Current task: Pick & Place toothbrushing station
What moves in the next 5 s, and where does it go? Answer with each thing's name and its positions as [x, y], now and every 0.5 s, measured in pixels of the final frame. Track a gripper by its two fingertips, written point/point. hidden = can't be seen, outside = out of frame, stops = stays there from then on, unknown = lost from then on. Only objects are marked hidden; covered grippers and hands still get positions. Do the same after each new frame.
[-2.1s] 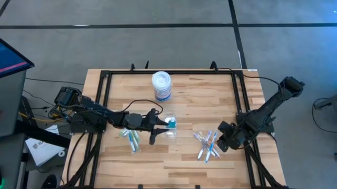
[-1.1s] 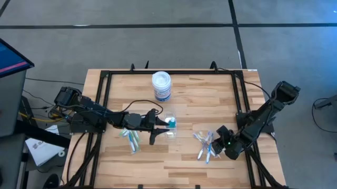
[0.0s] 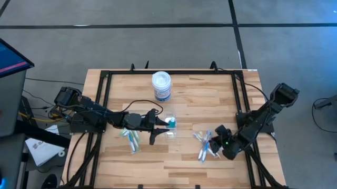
blue wrapped toothbrush: [206, 146] [206, 147] [206, 148] [205, 147] [204, 146] [204, 143] [204, 141] [202, 139] [199, 137] [196, 135] [193, 134]
robot's left gripper: [169, 125]/[170, 130] [169, 125]/[170, 130] [169, 125]/[170, 130] [169, 125]/[169, 130] [169, 130]/[169, 135] [169, 133]/[169, 138] [173, 135]/[172, 139] [179, 139]/[178, 144] [186, 135]/[185, 140] [188, 131]/[187, 136] [188, 131]/[187, 136]
robot's right gripper: [209, 141]/[212, 139] [209, 140]/[209, 140] [209, 141]/[209, 141] [207, 141]/[207, 141] [206, 140]/[206, 140] [206, 139]/[206, 139] [206, 136]/[206, 136] [203, 135]/[203, 135] [201, 135]/[201, 135] [198, 133]/[198, 133] [194, 131]/[194, 131]

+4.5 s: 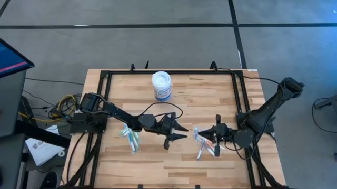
blue wrapped toothbrush: [196, 135] [193, 134] [189, 133] [184, 132] [184, 133] [184, 134] [184, 134] [177, 128] [168, 116] [167, 108] [167, 108]
robot's left gripper: [188, 131]/[187, 136] [188, 131]/[187, 136] [188, 130]/[188, 134] [188, 131]/[187, 136] [188, 133]/[188, 134] [188, 133]/[188, 134] [188, 133]/[188, 134] [180, 128]/[180, 129] [170, 112]/[170, 112] [169, 103]/[170, 103] [169, 101]/[169, 102]
robot's right gripper: [198, 133]/[198, 133] [194, 131]/[194, 131] [190, 131]/[190, 131] [186, 130]/[186, 130] [186, 130]/[186, 130] [186, 130]/[186, 130] [186, 128]/[186, 128] [188, 129]/[188, 125] stops

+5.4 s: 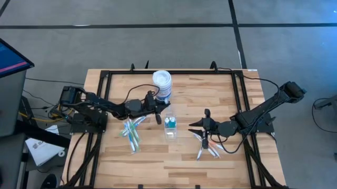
blue wrapped toothbrush: [168, 107] [168, 108] [169, 109] [169, 109] [169, 110] [167, 111] [165, 113] [165, 114] stops
robot's left gripper: [170, 102]/[170, 103] [170, 103]/[170, 104] [171, 106]/[171, 107] [171, 106]/[171, 108] [171, 107]/[171, 108] [170, 106]/[172, 109] [170, 104]/[172, 108] [169, 104]/[170, 108] [164, 109]/[165, 114] [153, 117]/[154, 121] [146, 124]/[147, 127]

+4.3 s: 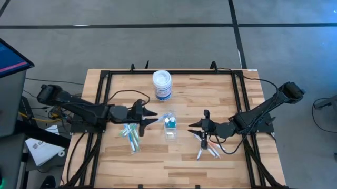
robot's left gripper: [158, 114]/[158, 119] [149, 121]/[150, 125] [142, 129]/[143, 131] [136, 131]/[138, 132] [129, 130]/[131, 131] [124, 130]/[126, 131] [125, 130]/[127, 131] [124, 130]/[127, 132] [124, 129]/[128, 131] stops

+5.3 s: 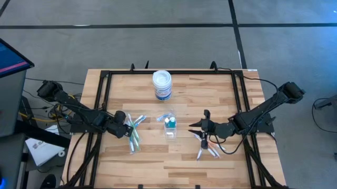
light blue wrapped toothbrush: [131, 138] [132, 137] [134, 136] [135, 135] [142, 131] [146, 129] [151, 128] [158, 128] [163, 129] stops
robot's left gripper: [127, 129]/[129, 130] [128, 129]/[128, 129] [129, 130]/[129, 130] [136, 129]/[136, 129] [143, 126]/[143, 126] [146, 124]/[146, 124] [149, 122]/[149, 122] [156, 125]/[156, 125] [163, 128]/[163, 128] stops
robot's right gripper: [189, 130]/[189, 126] [189, 130]/[189, 126] [189, 130]/[189, 126] [189, 130]/[189, 126] [189, 130]/[189, 126] [188, 130]/[189, 126] [184, 125]/[185, 121] [178, 128]/[178, 124] [167, 133]/[167, 129] [165, 133]/[164, 129] [164, 132]/[164, 128]

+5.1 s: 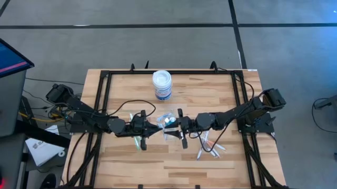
robot's right gripper: [164, 132]/[164, 128] [164, 132]/[164, 128] [157, 138]/[157, 135] [158, 137]/[157, 133] [157, 135]/[157, 133] [158, 135]/[158, 135] [158, 135]/[158, 135] [159, 135]/[159, 135] [163, 132]/[163, 132] [165, 129]/[165, 129] [163, 131]/[163, 131]

